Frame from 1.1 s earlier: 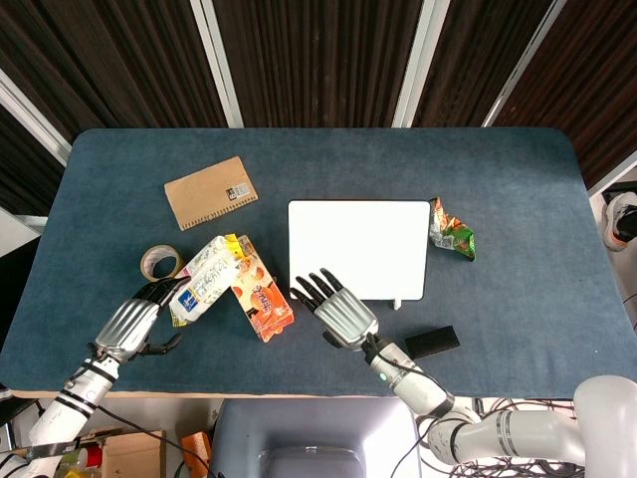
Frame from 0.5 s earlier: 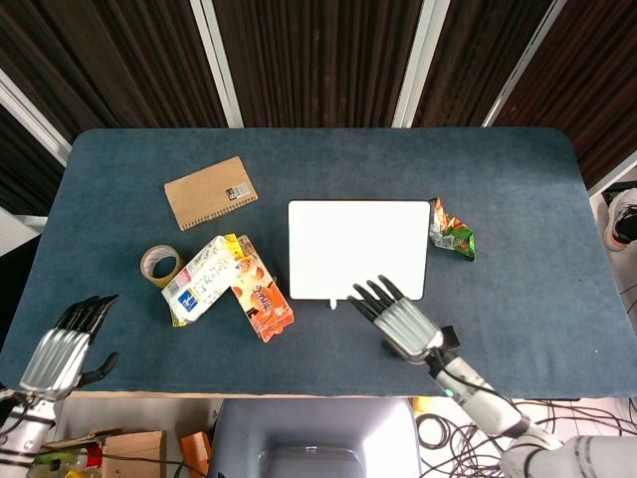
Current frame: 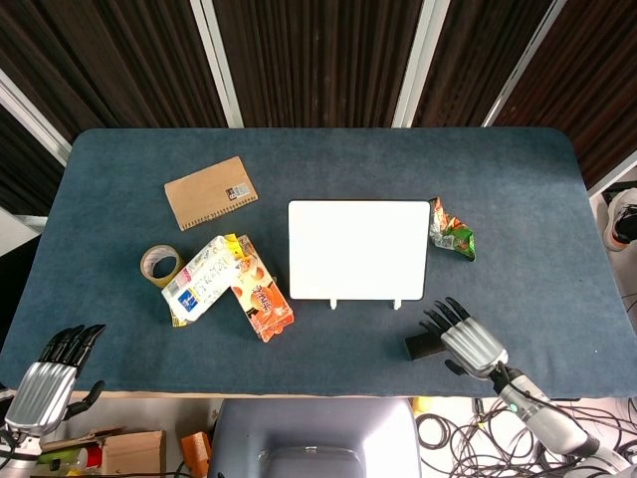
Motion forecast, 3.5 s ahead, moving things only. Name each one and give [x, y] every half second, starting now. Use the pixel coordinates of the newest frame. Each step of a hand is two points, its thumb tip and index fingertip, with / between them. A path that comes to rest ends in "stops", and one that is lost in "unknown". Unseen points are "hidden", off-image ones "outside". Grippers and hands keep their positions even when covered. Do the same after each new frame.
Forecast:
black rectangular eraser: [432, 342] [435, 345] [435, 342] [412, 314] [371, 258] [360, 244] stops
right robot hand: [446, 361]/[419, 323] [442, 359]/[424, 327] [439, 354]/[424, 325] [416, 328]/[404, 298] [378, 274]/[363, 245] [360, 261]/[349, 234] [362, 261]/[346, 228] [366, 261]/[344, 221]

